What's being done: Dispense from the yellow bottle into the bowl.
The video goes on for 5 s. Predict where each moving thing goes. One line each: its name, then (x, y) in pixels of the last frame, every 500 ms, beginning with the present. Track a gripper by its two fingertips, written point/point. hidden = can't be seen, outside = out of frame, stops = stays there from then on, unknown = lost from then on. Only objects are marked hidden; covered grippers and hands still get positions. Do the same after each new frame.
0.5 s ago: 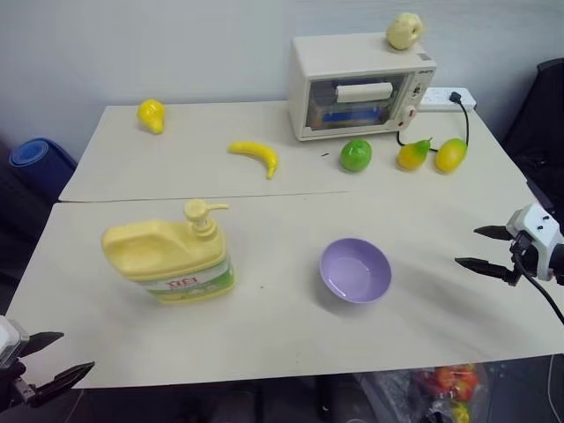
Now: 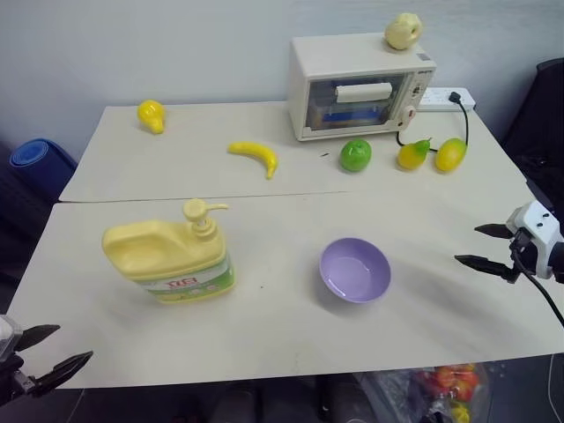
purple bowl: (355, 271) (355, 271) (355, 271) (358, 269) (347, 258) (306, 237) (270, 218) (256, 207) (249, 204) (248, 207) (248, 211)
left gripper: (61, 326)/(93, 352) (116, 307)/(125, 355) (170, 287)/(157, 357) (201, 264)/(179, 338) (208, 235)/(190, 295) (196, 196)/(188, 233) (189, 182)/(189, 190) (196, 190)/(195, 196) (189, 210)/(188, 216) (186, 203)/(184, 207) (184, 209)/(182, 215)
right gripper: (474, 228)/(454, 256) (427, 249)/(412, 282) (381, 270)/(371, 307) (355, 284)/(349, 307) (338, 281)/(333, 290) (307, 259)/(303, 271) (280, 241)/(277, 256) (268, 233)/(266, 247) (265, 231)/(264, 245) (265, 234)/(264, 249) (265, 240)/(264, 255)

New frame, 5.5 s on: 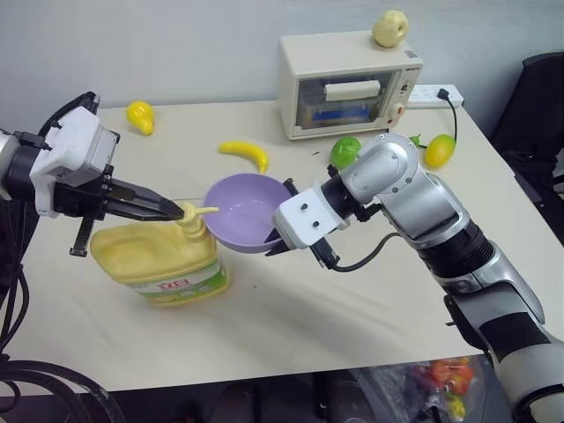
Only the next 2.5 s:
purple bowl: (248, 213) (248, 213) (275, 217) (302, 220) (326, 223) (343, 225)
left gripper: (184, 211)/(182, 218) (188, 217)/(186, 223) (167, 202)/(160, 240) (146, 188)/(135, 256) (126, 214)/(124, 279) (107, 229)/(111, 291)
right gripper: (265, 241)/(264, 256) (265, 241)/(264, 256) (286, 242)/(284, 256) (308, 243)/(304, 256) (331, 224)/(329, 254) (361, 206)/(360, 249)

